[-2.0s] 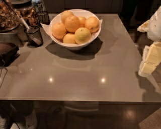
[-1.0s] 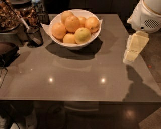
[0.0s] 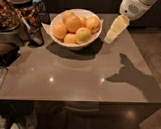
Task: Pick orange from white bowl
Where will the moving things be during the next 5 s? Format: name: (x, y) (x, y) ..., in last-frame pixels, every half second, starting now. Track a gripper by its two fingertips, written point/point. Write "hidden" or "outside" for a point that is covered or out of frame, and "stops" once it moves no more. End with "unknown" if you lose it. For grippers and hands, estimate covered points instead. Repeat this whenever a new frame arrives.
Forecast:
robot gripper: (107, 42)/(121, 12) (104, 40)/(119, 11) (95, 35)/(110, 9) (86, 31)/(98, 7) (83, 29)/(96, 6) (79, 27)/(90, 6) (74, 25)/(85, 5) (72, 24)/(82, 6) (69, 24)/(79, 6) (68, 24)/(77, 9) (68, 26)/(77, 11)

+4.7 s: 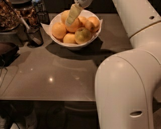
large orange: (73, 24) (73, 24) (73, 24) (73, 24) (73, 24) (73, 24) (72, 23) (72, 22) (70, 19) (69, 20) (69, 17)
robot gripper: (68, 25)/(77, 9) (68, 27)/(77, 12) (68, 28)/(76, 13) (68, 29)/(76, 15) (69, 30)/(75, 17) (70, 30)/(75, 19) (70, 29)/(74, 19) (69, 27)/(73, 18) (68, 24)/(72, 16) (67, 25)/(71, 16) (66, 23)/(70, 13)

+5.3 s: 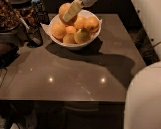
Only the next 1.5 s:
large orange: (68, 14) (69, 13) (71, 13) (71, 12)

